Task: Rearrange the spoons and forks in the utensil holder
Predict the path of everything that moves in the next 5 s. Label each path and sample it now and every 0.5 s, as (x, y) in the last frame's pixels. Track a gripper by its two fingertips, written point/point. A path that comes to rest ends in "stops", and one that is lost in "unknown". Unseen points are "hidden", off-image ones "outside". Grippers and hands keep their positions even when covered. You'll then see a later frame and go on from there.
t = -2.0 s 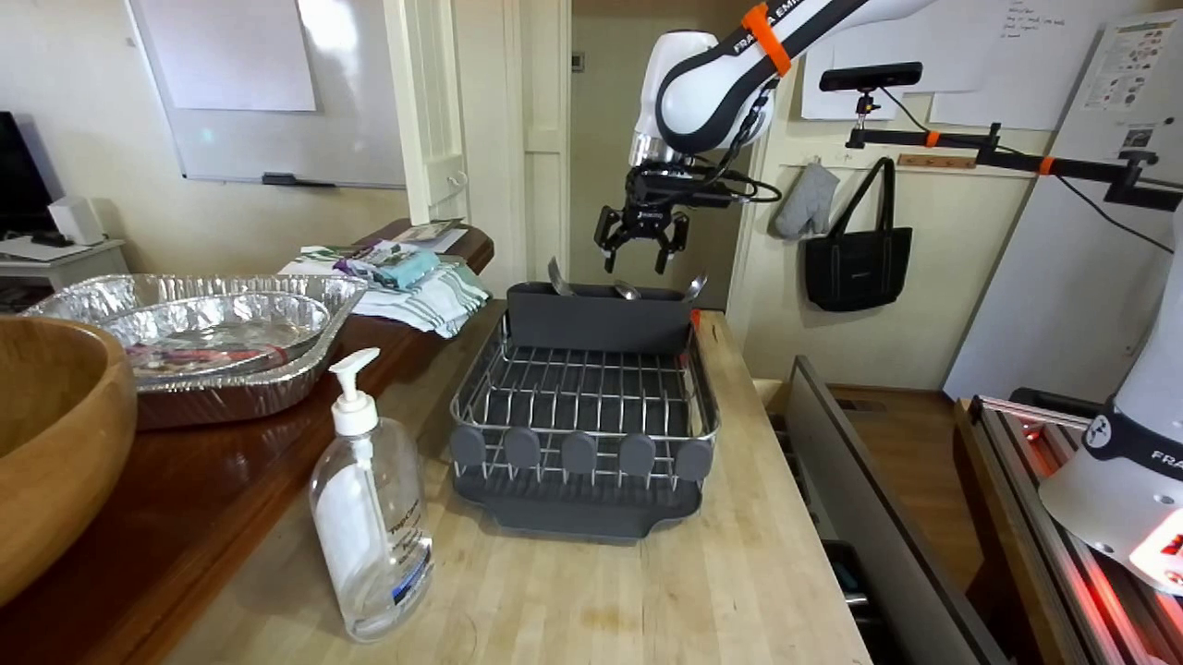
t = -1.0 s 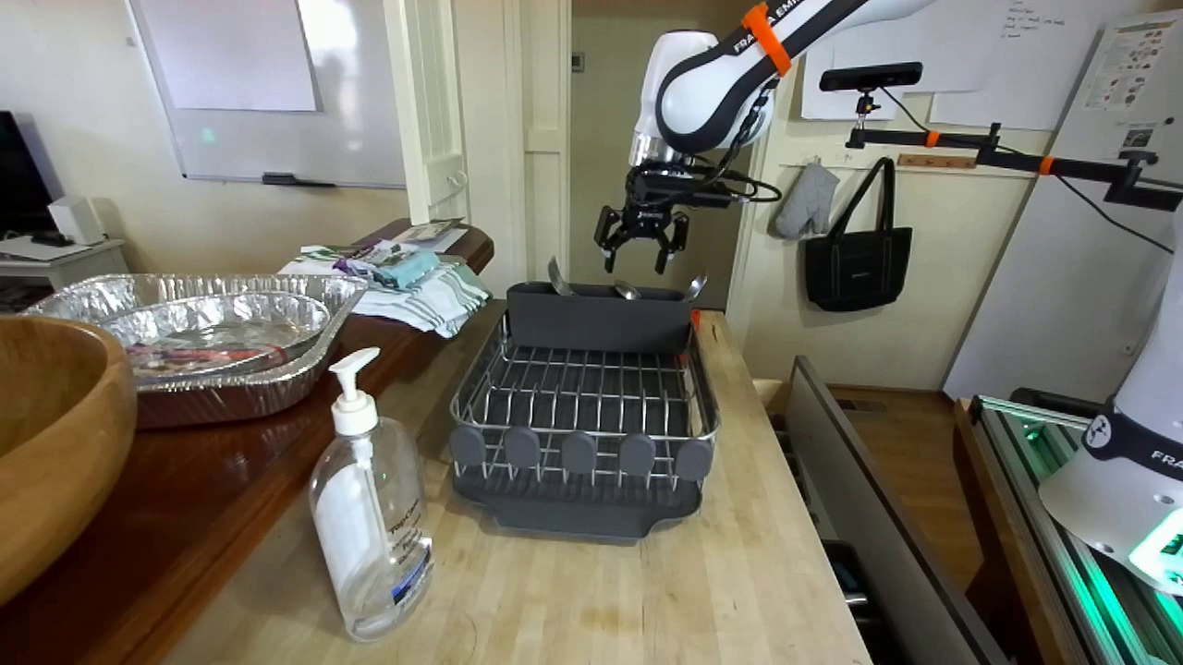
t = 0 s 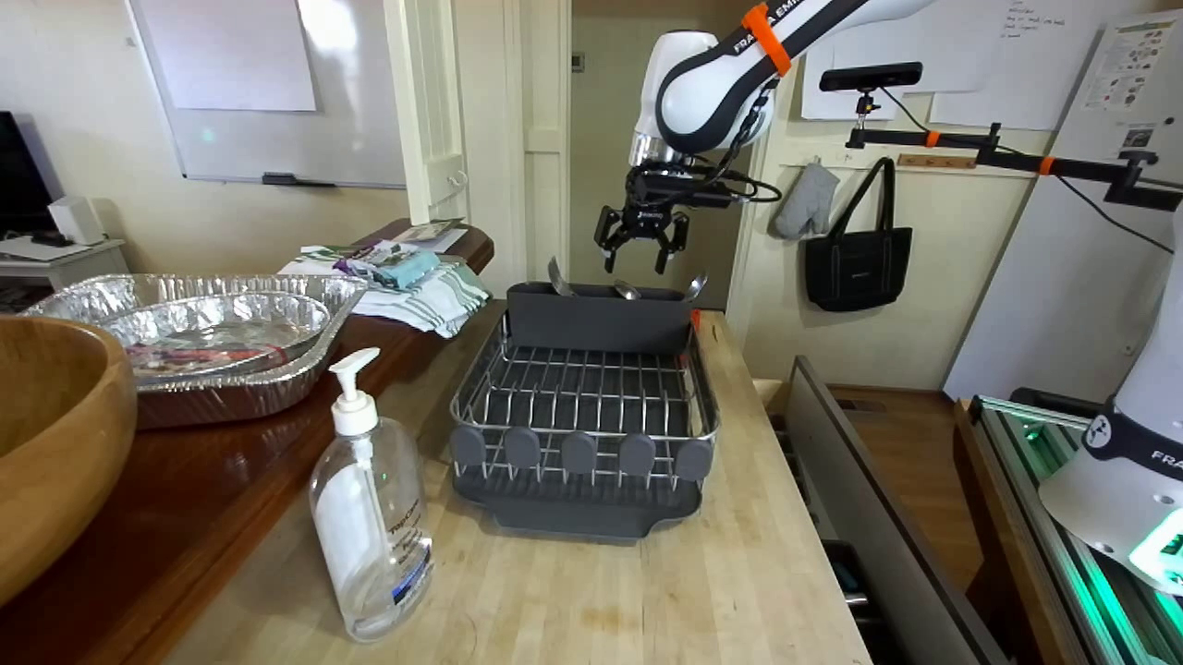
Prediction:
gripper: (657, 271)/(611, 269) (657, 271)/(611, 269) (656, 269)/(610, 268) (650, 268)/(606, 273) (659, 266)/(613, 269) (656, 273)/(610, 277) (651, 280)/(605, 285) (662, 271)/(616, 278) (674, 268)/(629, 281) (689, 261)/(646, 278) (708, 260)/(667, 281)

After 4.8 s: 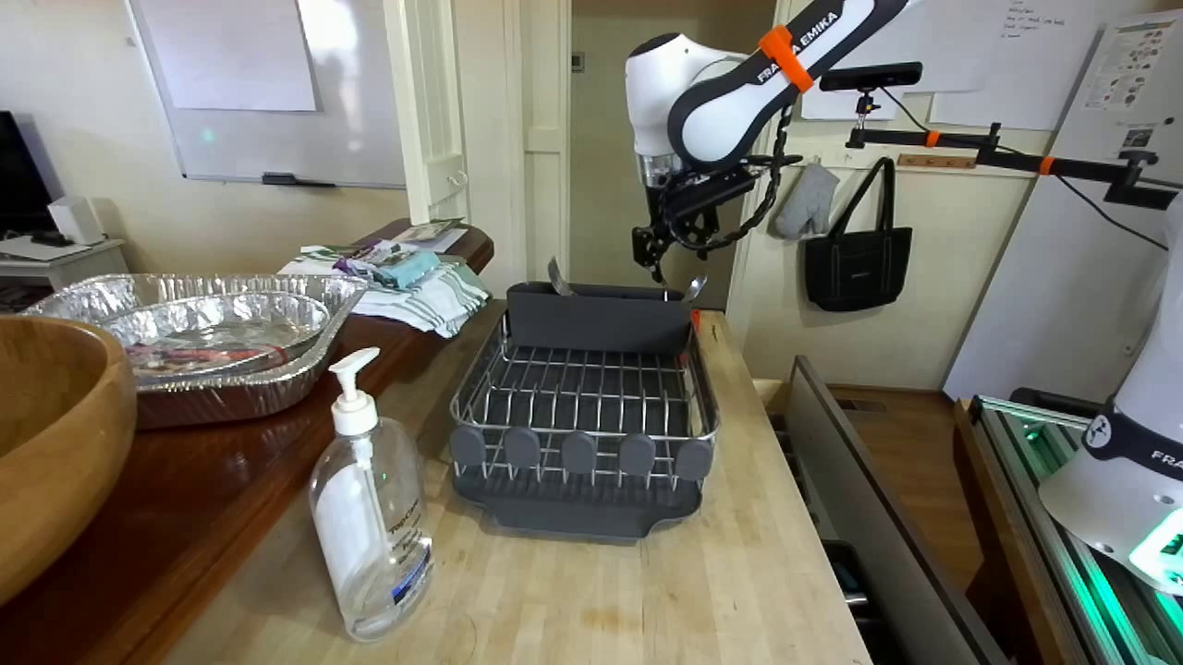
gripper: (701, 259)/(659, 278) (718, 259)/(676, 281) (722, 254)/(681, 277) (718, 253)/(677, 274) (688, 251)/(643, 260) (670, 262)/(623, 264) (661, 273)/(615, 274) (659, 277)/(614, 279) (668, 276)/(625, 282) (677, 272)/(635, 283) (685, 266)/(645, 281)

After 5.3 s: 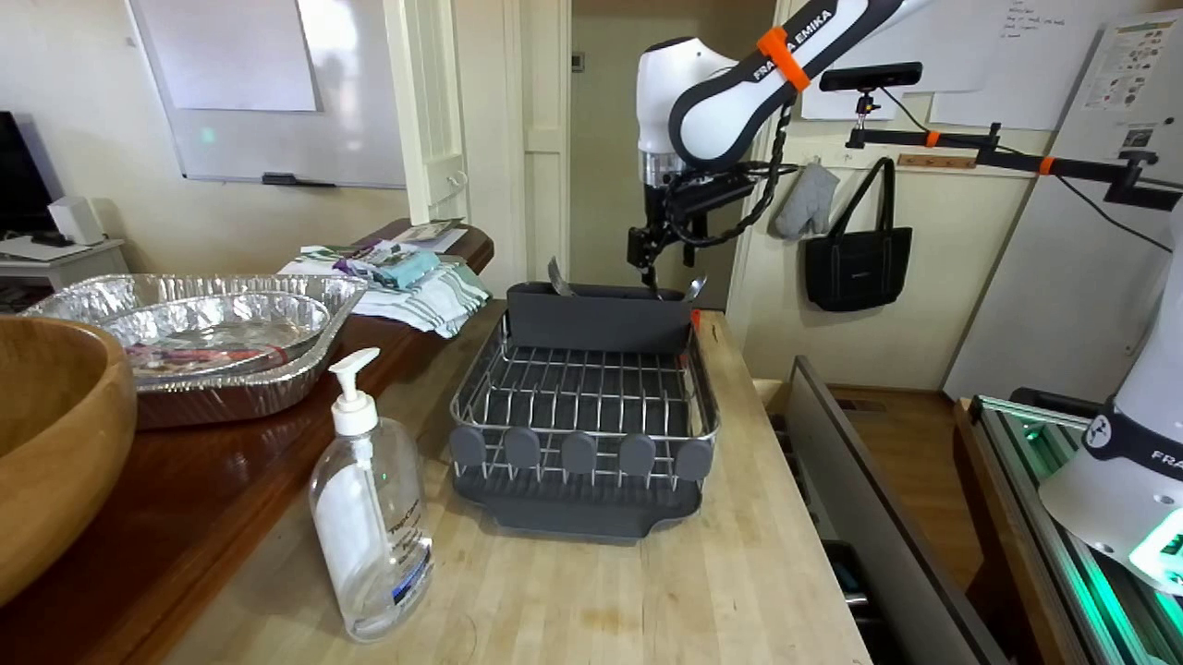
gripper: (688, 265)/(649, 282) (697, 262)/(661, 282) (700, 258)/(665, 281) (707, 255)/(673, 280) (719, 255)/(686, 281) (722, 255)/(689, 282) (715, 249)/(679, 271) (692, 256)/(648, 267) (669, 263)/(622, 266) (658, 277)/(610, 279) (656, 282)/(609, 284)

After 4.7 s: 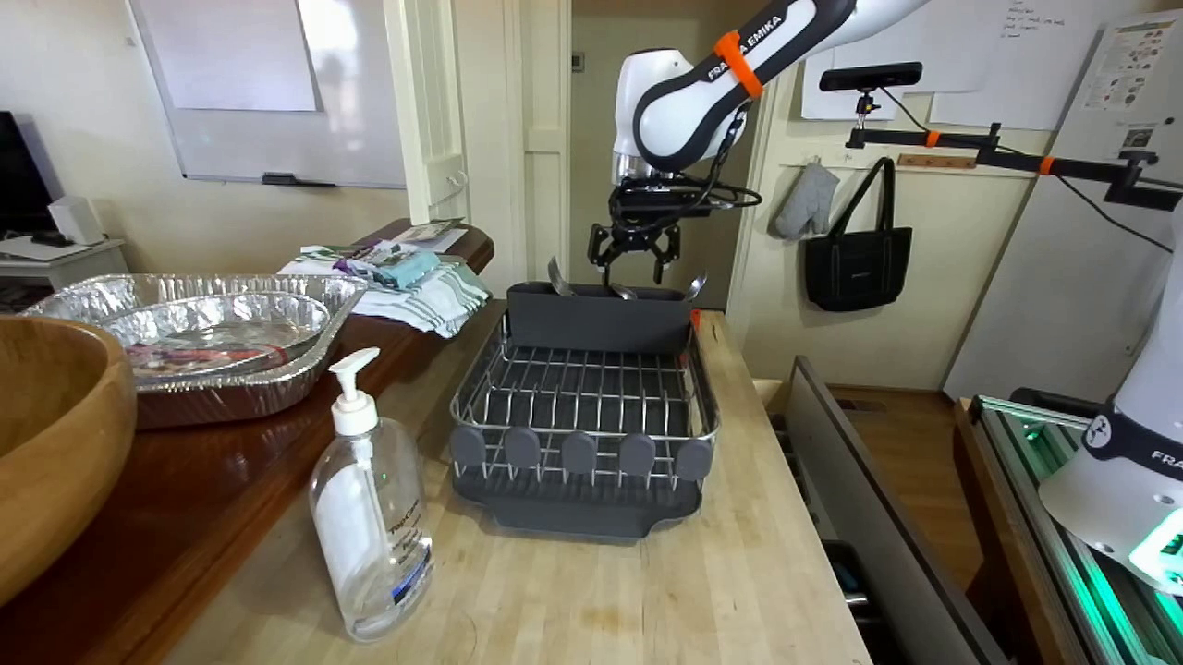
metal spoon: (647, 314) (647, 314) (656, 309) (666, 305) (670, 304) (669, 303) (660, 306) (651, 310) stops
gripper: (656, 281)/(608, 283) (659, 281)/(612, 285) (673, 272)/(628, 281) (695, 261)/(651, 277) (711, 255)/(669, 276) (721, 249)/(679, 272) (722, 249)/(679, 272) (719, 248)/(675, 270) (692, 244)/(647, 260) (659, 260)/(612, 266) (652, 276)/(605, 281)

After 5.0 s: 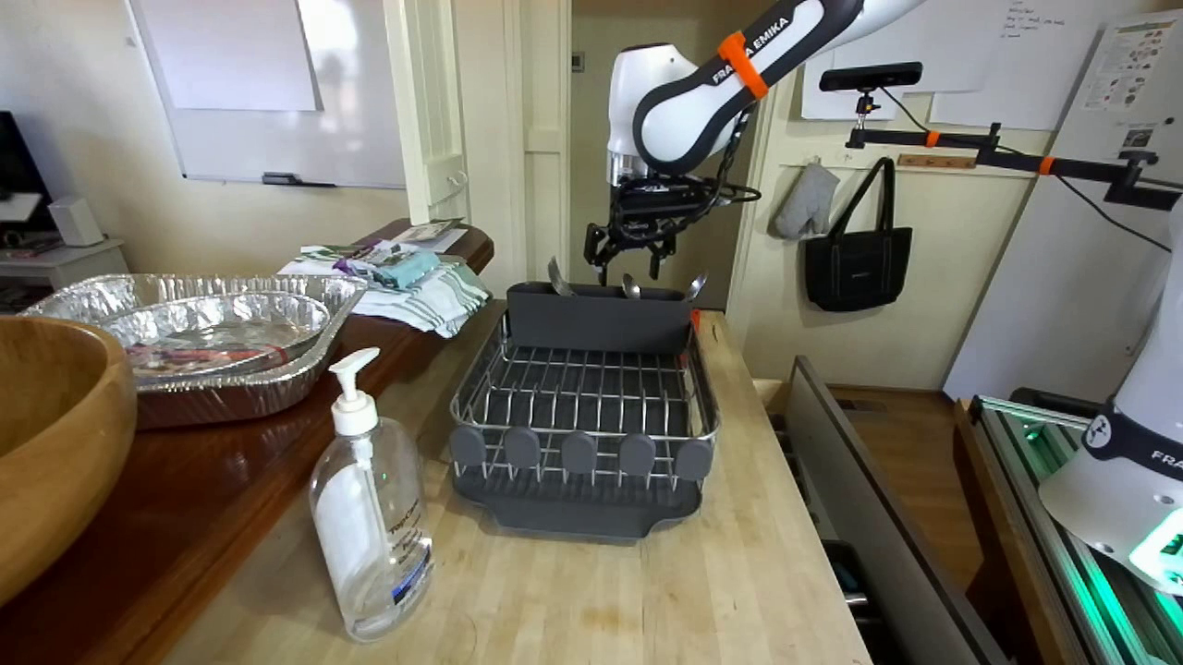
gripper: (652, 276)/(605, 281) (657, 277)/(612, 284) (670, 266)/(626, 277) (669, 260)/(624, 270) (684, 244)/(639, 254) (740, 241)/(698, 257) (783, 249)/(742, 266) (768, 256)/(727, 270) (759, 264)/(717, 276) (756, 266)/(714, 279) (745, 269)/(703, 281)

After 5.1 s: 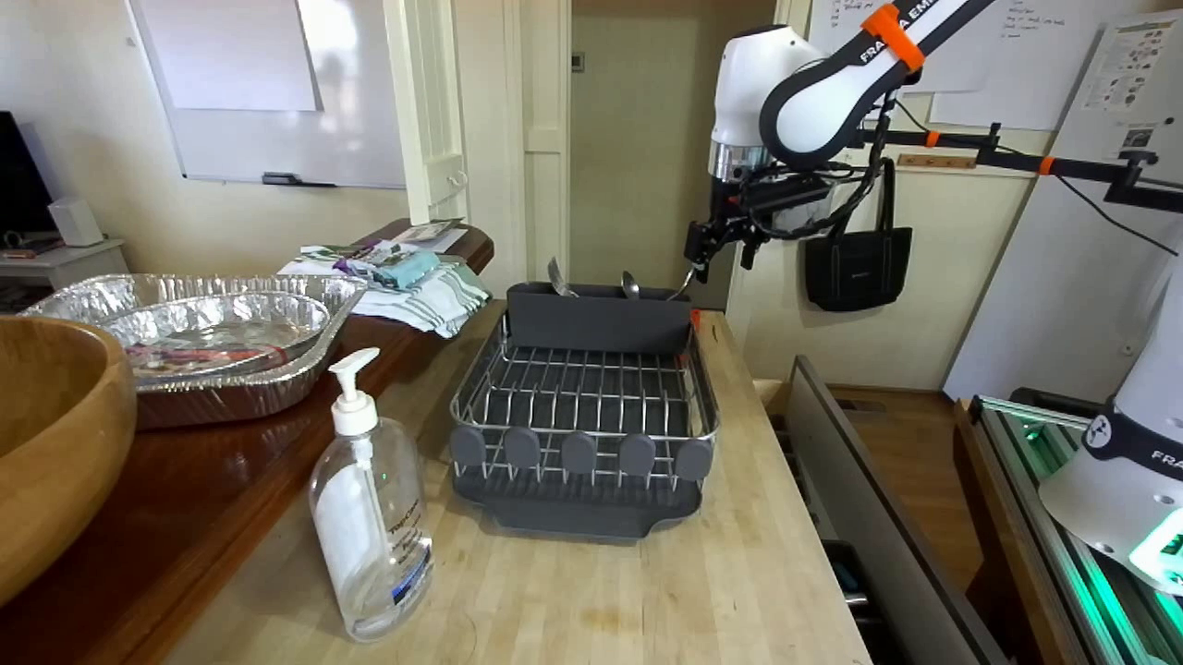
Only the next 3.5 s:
metal fork: (665, 303) (653, 298) (645, 298) (638, 299) (630, 299) stops
gripper: (744, 269)/(701, 281) (728, 266)/(685, 275) (711, 264)/(667, 269) (693, 261)/(649, 263) (674, 261)/(629, 262) (663, 264)/(617, 266) (665, 251)/(620, 252) (684, 230)/(643, 238)

